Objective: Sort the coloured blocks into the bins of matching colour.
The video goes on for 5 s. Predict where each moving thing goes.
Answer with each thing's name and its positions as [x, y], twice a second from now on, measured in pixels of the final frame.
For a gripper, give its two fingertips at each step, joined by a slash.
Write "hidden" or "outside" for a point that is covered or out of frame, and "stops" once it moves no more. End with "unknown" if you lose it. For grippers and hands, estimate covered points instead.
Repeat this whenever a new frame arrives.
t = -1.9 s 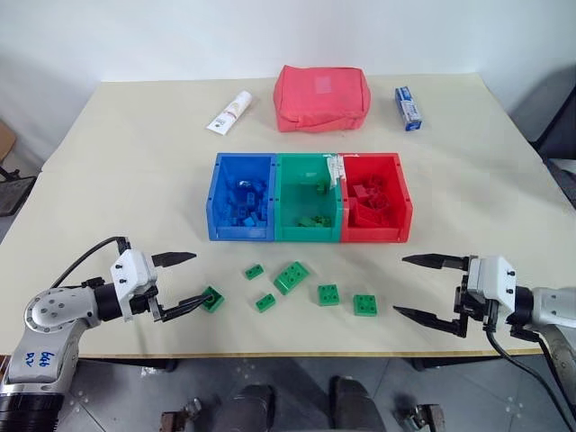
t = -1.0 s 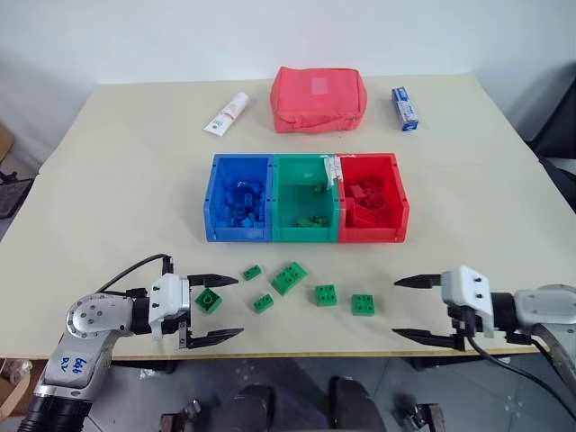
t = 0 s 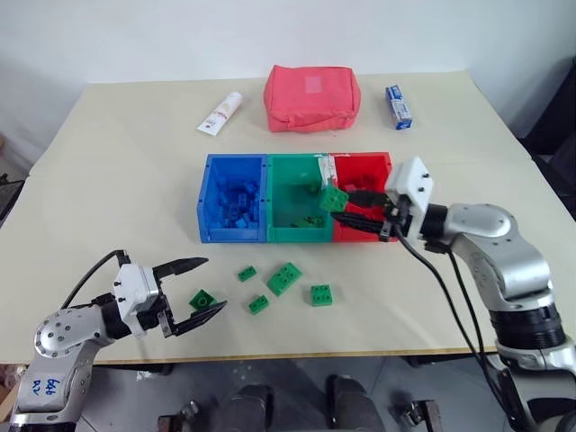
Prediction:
square green block: [333, 199] [296, 199] [286, 199] [283, 198] [276, 197] [276, 194] [279, 194] [281, 194] [286, 193] hidden [281, 188]
square green block: [320, 295] [324, 297] [322, 295] [319, 293] [305, 249] [289, 210] [290, 209] [292, 209] [298, 208] [296, 209] [289, 210]
large rectangular green block: [284, 279] [286, 280] [285, 280] [282, 280] [277, 279] [276, 281] [279, 279] [281, 278] [304, 263] [308, 190] [297, 198]
left gripper: [209, 259]/[227, 301] [206, 262]/[223, 305] [210, 266]/[224, 311] [217, 271]/[226, 317] [214, 264]/[226, 308] [206, 255]/[223, 293] [238, 258]/[255, 292] [269, 261]/[286, 290] [301, 254]/[313, 274] [303, 183]/[320, 191] [260, 186]/[280, 221]
right gripper: [343, 195]/[330, 213] [335, 200]/[326, 239] [328, 227]/[321, 263] [320, 261]/[316, 288] [314, 235]/[306, 258] [323, 176]/[308, 217] [352, 211]/[337, 255] [380, 246]/[367, 293] [401, 250]/[382, 295] [426, 228]/[397, 267] [421, 214]/[393, 257]

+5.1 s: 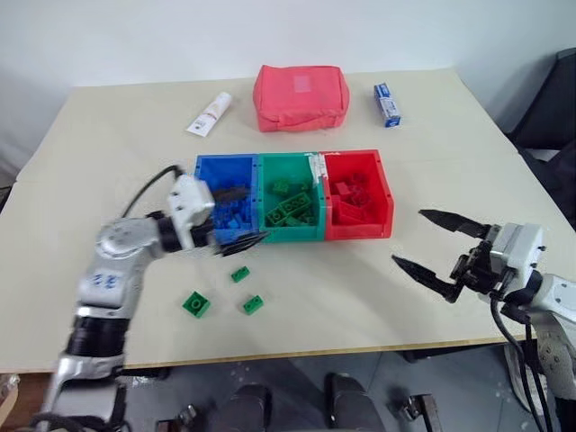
small green block: [253, 305] [259, 304] [257, 304] [256, 301] [270, 268] [302, 197] [293, 200] stops
left gripper: [249, 191]/[270, 233] [178, 255]/[187, 297] [227, 276]/[233, 321] [249, 284]/[264, 310] [267, 256]/[277, 269] [301, 173]/[314, 185] [229, 179]/[248, 219] [136, 266]/[153, 300] [179, 252]/[187, 294] [239, 255]/[252, 290] [247, 266]/[251, 275]
right gripper: [419, 212]/[392, 256] [368, 246]/[364, 297] [369, 259]/[366, 311] [379, 264]/[372, 315] [399, 251]/[383, 298] [435, 215]/[399, 252] [400, 223]/[376, 268] [352, 248]/[348, 301] [358, 255]/[355, 305] [373, 263]/[365, 313] [381, 257]/[369, 306]

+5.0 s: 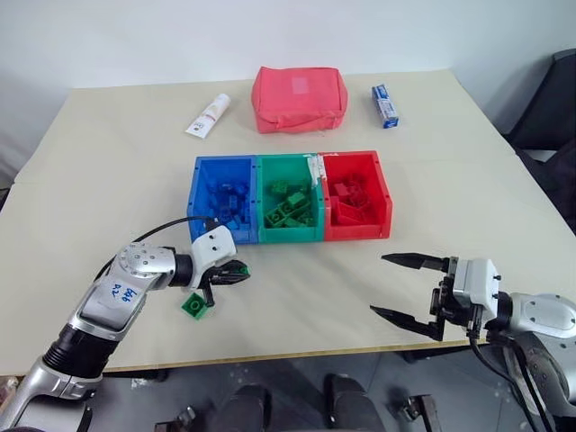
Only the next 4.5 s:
small green block: [240, 272] [294, 193] [296, 196] [289, 207] [288, 208] [286, 208] [287, 208] hidden [283, 206] [284, 206]
square green block: [195, 306] [204, 302] [200, 305] [196, 305] [194, 306] [193, 308] [197, 302] [302, 183] [296, 206] [295, 214]
left gripper: [247, 266]/[251, 275] [296, 184]/[306, 196] [282, 177]/[302, 204] [172, 226]/[187, 264] [139, 290]/[143, 335] [199, 283]/[193, 328] [211, 293]/[207, 317] [301, 171]/[320, 192] [272, 177]/[293, 206] [244, 195]/[257, 232]
right gripper: [381, 257]/[369, 306] [418, 222]/[387, 261] [413, 223]/[383, 263] [369, 239]/[356, 289] [344, 261]/[347, 316] [350, 268]/[352, 322] [362, 267]/[358, 320] [417, 224]/[388, 262] [413, 225]/[385, 264] [407, 232]/[383, 274]

